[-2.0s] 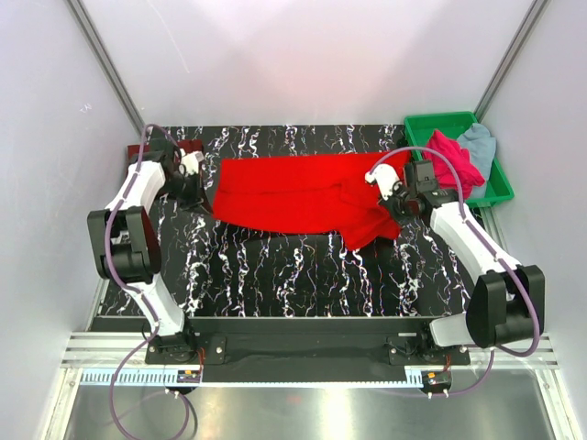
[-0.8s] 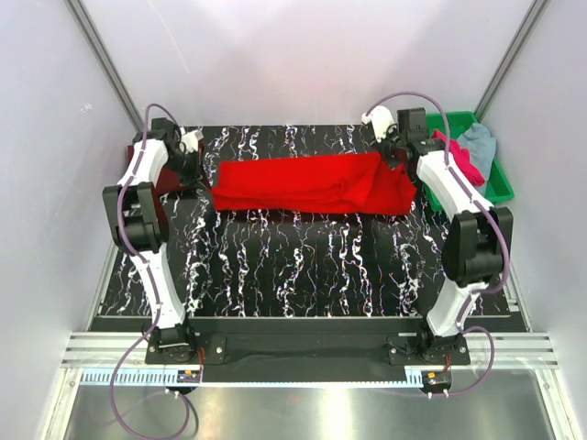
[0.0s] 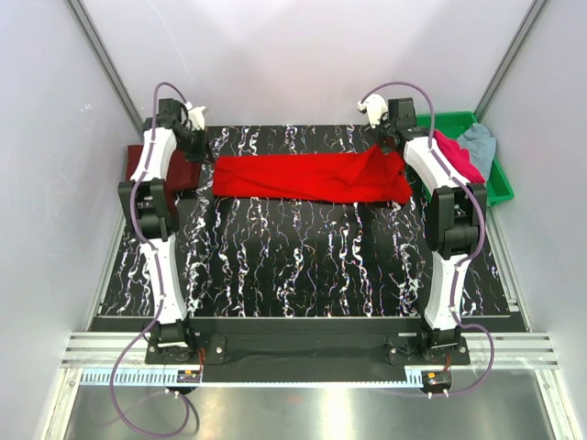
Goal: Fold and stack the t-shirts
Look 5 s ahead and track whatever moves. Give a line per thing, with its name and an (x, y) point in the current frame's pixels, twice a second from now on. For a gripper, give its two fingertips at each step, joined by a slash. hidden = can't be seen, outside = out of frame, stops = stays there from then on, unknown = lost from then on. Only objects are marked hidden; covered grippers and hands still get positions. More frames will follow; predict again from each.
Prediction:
left gripper: (213, 163)/(216, 161) (213, 164)/(216, 163) (213, 163)/(220, 162) (223, 173)/(239, 173) (227, 183)/(242, 182) (228, 183)/(244, 182) (229, 184)/(245, 183) (229, 184)/(245, 183) (229, 184)/(245, 183) (229, 182)/(245, 182) (226, 175)/(243, 175)
right gripper: (377, 144)/(380, 146) (376, 147)/(380, 149) (375, 146)/(379, 147) (374, 144)/(378, 146) (369, 146)/(374, 149) (359, 148)/(365, 154) (349, 149)/(356, 158) (340, 153)/(348, 162) (331, 157)/(340, 167) (342, 145)/(348, 154) (368, 148)/(365, 160)

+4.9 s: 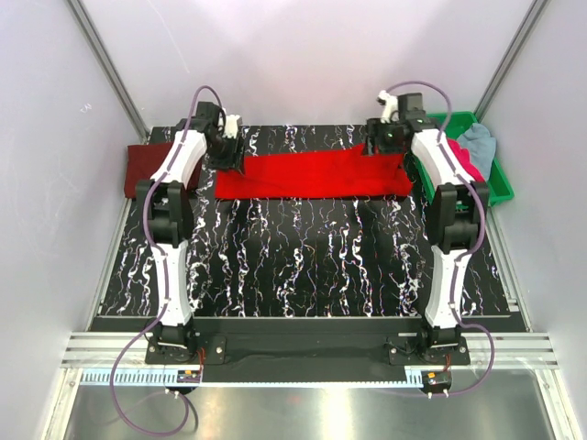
bright red t-shirt: (315, 174) (315, 174) (317, 178) (318, 181) (316, 188) (315, 193) (314, 193) (312, 192) (311, 192) (314, 195) (317, 203)
left gripper: (227, 174)/(244, 174) (226, 177)/(242, 177) (225, 178)/(242, 179) (225, 183)/(241, 185) (225, 209)/(245, 213) (222, 224)/(244, 230) (205, 193)/(227, 196) (205, 202)/(224, 204) (211, 211)/(221, 210) (228, 235)/(232, 234) (246, 264)/(250, 264)
right gripper: (367, 144)/(366, 155) (371, 158)/(364, 175) (376, 165)/(369, 183) (381, 170)/(372, 190) (380, 154)/(372, 171) (380, 138)/(372, 154) (385, 135)/(376, 150) (389, 168)/(376, 184) (386, 165)/(377, 175) (386, 161)/(382, 166) (377, 149)/(373, 153)

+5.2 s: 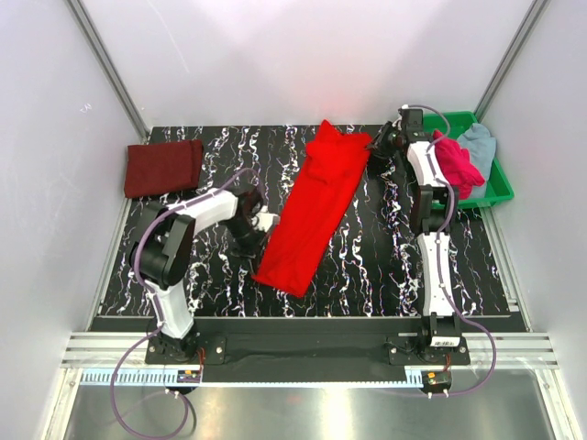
bright red t-shirt: (316, 206) (316, 213) stops
left gripper: (252, 276)/(256, 276) (269, 289)/(273, 289) (280, 291)/(284, 291) (286, 290)/(289, 290) (283, 290)/(287, 290) (280, 291)/(284, 292) (287, 286)/(290, 286) (287, 286)/(291, 287) (284, 288)/(288, 289) (283, 287)/(287, 288) (283, 278)/(287, 279)
right gripper: (369, 144)/(366, 148) (350, 142)/(348, 145) (344, 135)/(341, 139) (357, 132)/(353, 139) (365, 175)/(364, 186) (349, 247)/(353, 258) (339, 274)/(345, 287) (331, 289)/(339, 299) (325, 295)/(333, 302) (330, 299)/(333, 303) (343, 287)/(345, 290)

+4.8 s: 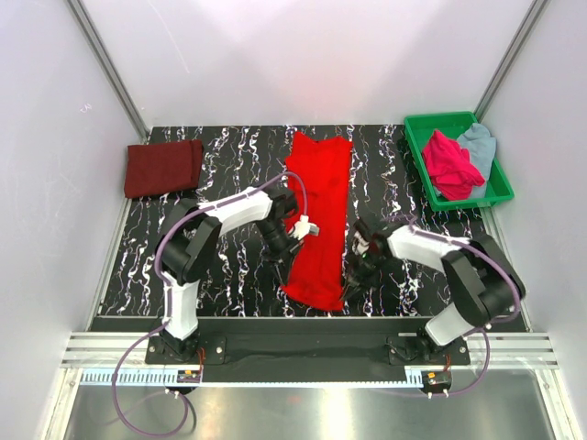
bright red t-shirt: (318, 220) (320, 208) (320, 197) (320, 192) (319, 188) stops
left gripper: (282, 285)/(285, 286) (286, 263)/(290, 264) (285, 232)/(289, 234) (286, 211)/(290, 212) (285, 194)/(289, 195) (283, 189)/(289, 189) (275, 179)/(286, 182) (277, 208)/(292, 211) (283, 215)/(300, 218) (288, 220)/(304, 223) (291, 220)/(308, 222)
right gripper: (340, 298)/(343, 301) (347, 263)/(349, 266) (351, 228)/(352, 230) (348, 208)/(350, 211) (345, 191)/(347, 194) (345, 188)/(349, 192) (341, 174)/(352, 179) (330, 180)/(341, 186) (318, 192)/(330, 197) (309, 199)/(322, 204) (312, 194)/(324, 198)

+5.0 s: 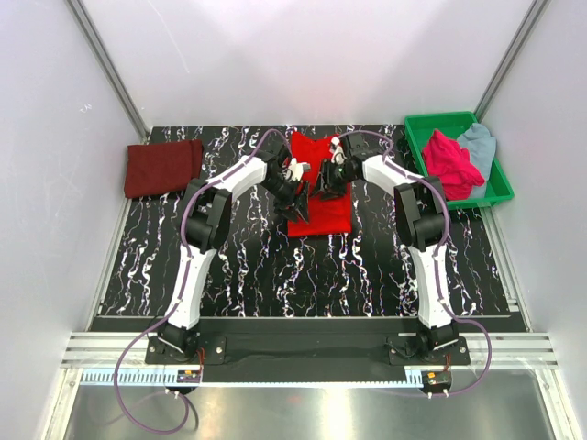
left gripper: (291, 220)/(308, 222) (291, 220)/(309, 223) (275, 202)/(297, 205) (273, 222)/(294, 223) (276, 227)/(297, 226) (279, 231)/(301, 230) (280, 233)/(299, 232) (286, 240)/(299, 239) (289, 243)/(299, 241) stops
right gripper: (312, 193)/(324, 198) (325, 159)/(337, 163) (340, 178)/(353, 184) (345, 216)/(356, 227) (335, 219)/(350, 229) (327, 222)/(344, 231) (332, 226)/(346, 234) (337, 234)/(347, 242) (338, 232)/(348, 240) (344, 230)/(348, 234) (346, 228)/(349, 231)

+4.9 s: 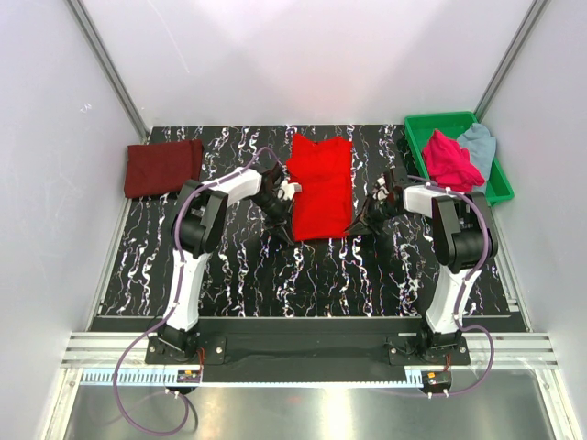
bright red t-shirt: (321, 188) (322, 188) (322, 191) (324, 187) (324, 187) (324, 188) (325, 188) (329, 213) (326, 207) (323, 202) (322, 201)
left gripper: (293, 244)/(295, 242) (290, 234)/(293, 232) (289, 226)/(292, 225) (291, 208)/(293, 206) (291, 210)/(294, 208) (291, 213)/(294, 211) (292, 215)/(294, 213) (295, 227)/(298, 224) (292, 205)/(296, 204) (287, 188)/(294, 188) (281, 171)/(294, 173)
right gripper: (345, 230)/(348, 234) (348, 222)/(351, 224) (350, 212)/(353, 214) (352, 192)/(355, 195) (353, 195)/(356, 198) (355, 199)/(357, 202) (356, 202)/(359, 205) (358, 203)/(360, 206) (351, 188)/(354, 191) (344, 175)/(351, 181) (343, 160)/(355, 169)

